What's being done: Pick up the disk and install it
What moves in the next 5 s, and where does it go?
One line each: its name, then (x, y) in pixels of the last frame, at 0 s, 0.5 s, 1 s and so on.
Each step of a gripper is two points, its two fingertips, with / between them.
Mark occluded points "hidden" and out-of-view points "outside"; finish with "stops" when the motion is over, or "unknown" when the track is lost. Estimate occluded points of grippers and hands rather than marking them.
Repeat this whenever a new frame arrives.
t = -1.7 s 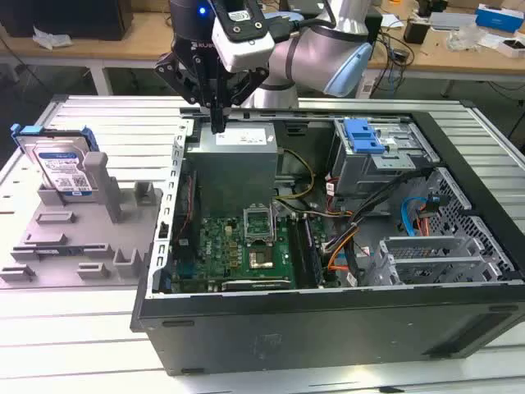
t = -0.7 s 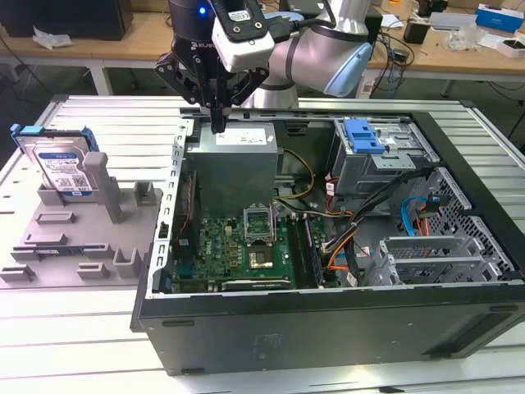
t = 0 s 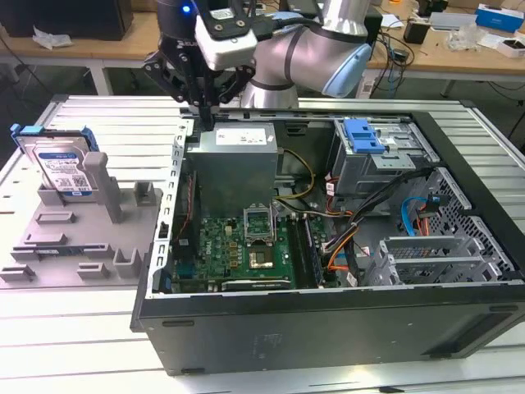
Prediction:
gripper: (208, 127)/(207, 127) (188, 123)/(187, 123) (175, 121)/(174, 121) (157, 117)/(157, 117) (138, 113)/(137, 113) (125, 110)/(125, 110) (107, 107)/(107, 107) (86, 104)/(86, 104) (69, 102)/(68, 102) (61, 101)/(61, 101) (61, 100)/(61, 100)

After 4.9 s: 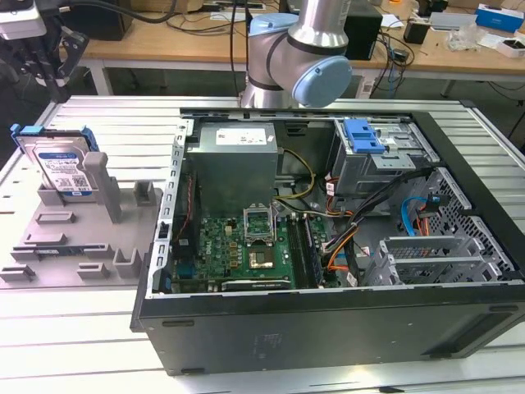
gripper: (61, 100)/(61, 100) (61, 100)/(61, 100) (61, 100)/(61, 100) (61, 100)/(60, 100) (60, 100)/(60, 100) (60, 101)/(59, 101) (59, 101)/(59, 101) (68, 100)/(49, 104) (73, 97)/(41, 105) stops

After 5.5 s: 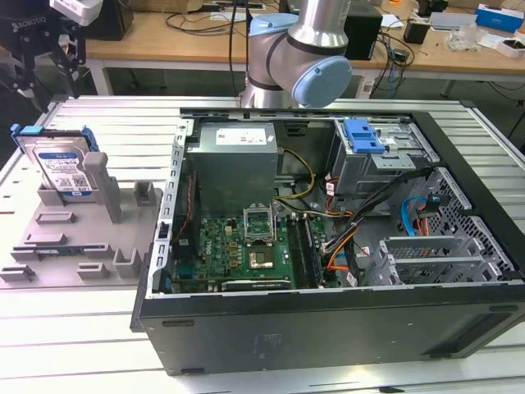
gripper: (70, 97)/(42, 109) (69, 97)/(43, 111) (68, 98)/(45, 112) (68, 98)/(47, 113) (68, 98)/(51, 114) (69, 98)/(54, 115) (68, 99)/(56, 115) (68, 99)/(57, 116) (68, 99)/(57, 116) (68, 100)/(56, 117) (61, 101)/(49, 117)

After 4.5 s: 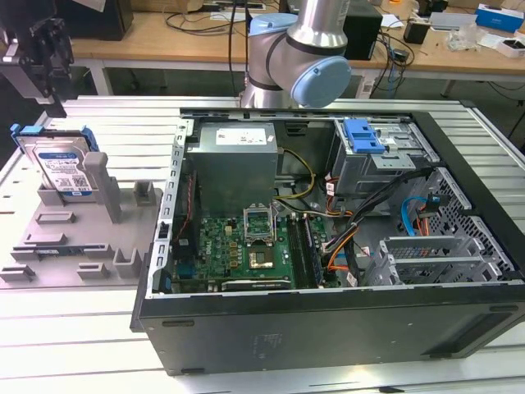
gripper: (68, 100)/(56, 117) (61, 101)/(49, 117) (51, 102)/(39, 118) (42, 105)/(29, 122) (40, 108)/(27, 124) (39, 110)/(26, 126) (38, 111)/(25, 127) (37, 112)/(24, 129) (36, 114)/(25, 130) (37, 116)/(26, 133) (38, 119)/(27, 136)

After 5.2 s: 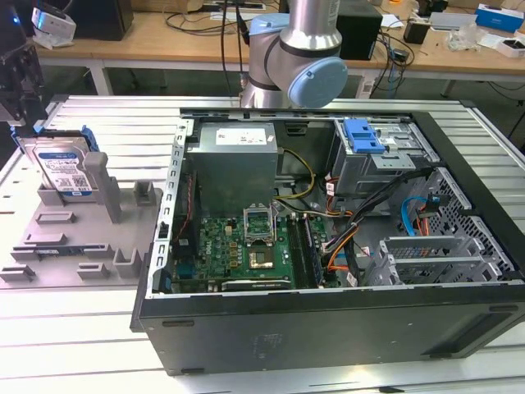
gripper: (38, 120)/(28, 137) (39, 124)/(29, 140) (40, 127)/(30, 143) (41, 129)/(31, 146) (41, 132)/(32, 148) (41, 133)/(32, 150) stops

